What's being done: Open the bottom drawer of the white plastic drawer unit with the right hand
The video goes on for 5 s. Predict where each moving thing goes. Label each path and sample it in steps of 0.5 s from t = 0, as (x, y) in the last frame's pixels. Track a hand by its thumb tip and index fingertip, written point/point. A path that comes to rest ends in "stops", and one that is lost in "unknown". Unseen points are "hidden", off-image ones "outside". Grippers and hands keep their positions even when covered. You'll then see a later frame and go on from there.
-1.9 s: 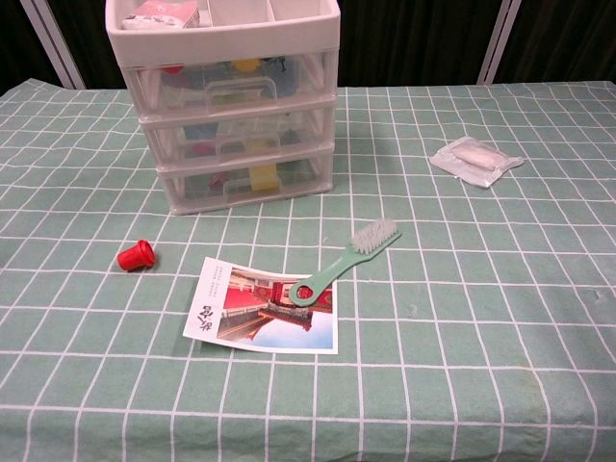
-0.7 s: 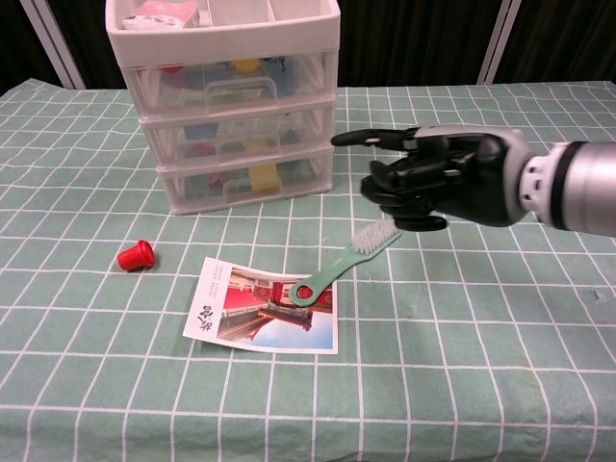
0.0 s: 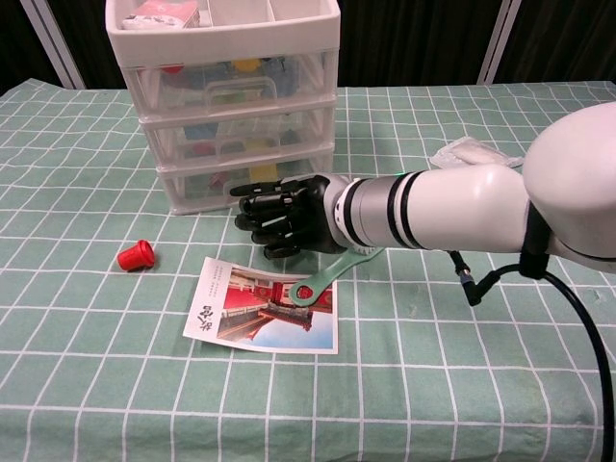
white plastic drawer unit: (234, 96) (233, 95) (231, 94) (222, 98) (218, 108) (218, 108) (218, 108) (218, 108) (219, 108) (220, 109) (225, 111)
clear plastic drawer: (247, 171) (246, 170) (244, 169) (239, 176) (237, 193) (238, 203) (238, 203) (238, 203) (240, 207) (252, 229) (264, 243)
picture postcard: (264, 308) (264, 308) (264, 308) (264, 309) (270, 320) (276, 327) (276, 327) (276, 327) (276, 327) (276, 327) (281, 333)
green brush: (347, 260) (347, 260) (347, 260) (346, 261) (346, 263) (347, 263) (347, 263) (347, 263) (348, 263) (353, 267) (365, 278)
small yellow packet: (256, 149) (255, 148) (253, 147) (248, 153) (245, 167) (245, 172) (245, 172) (245, 172) (247, 176) (256, 195) (267, 208)
yellow cube: (264, 174) (263, 173) (260, 172) (254, 178) (254, 193) (256, 201) (256, 201) (256, 201) (259, 206) (274, 229) (287, 247)
pink binder clip: (219, 180) (218, 178) (217, 176) (210, 183) (208, 200) (210, 207) (210, 207) (210, 207) (212, 212) (224, 238) (234, 256)
right robot hand: (266, 253)/(230, 193) (262, 249)/(227, 191) (256, 250)/(222, 192) (258, 256)/(217, 200) (266, 277)/(217, 219) (282, 292)/(219, 236) (329, 243)/(255, 181) (341, 225)/(275, 184) (347, 226)/(283, 192) (380, 247)/(303, 218) (406, 265)/(318, 238)

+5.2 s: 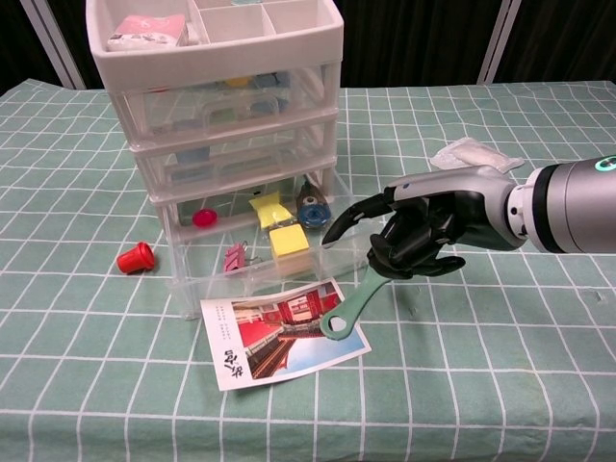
right robot hand: (413, 269)/(322, 243) (423, 205)/(323, 166) (343, 168)/(268, 120) (303, 185)/(234, 172) (299, 211)/(241, 203) (290, 224)/(239, 220) (281, 229)/(226, 230) (273, 228)/(226, 231) (267, 223)/(231, 226) (262, 222)/(225, 221) (272, 210)/(225, 202)

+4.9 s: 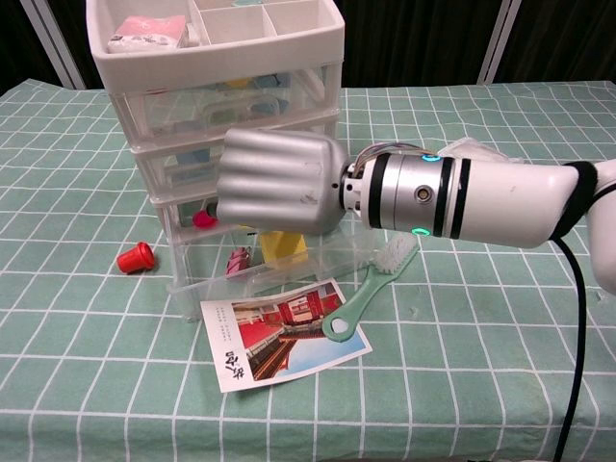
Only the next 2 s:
small yellow packet: (248, 216) (330, 150) (438, 182) (415, 207) (406, 218)
yellow cube: (283, 246) (269, 247) stops
right robot hand: (261, 219)/(214, 212) (345, 151)/(301, 138) (449, 185)/(418, 173) (470, 190)/(402, 134) outside

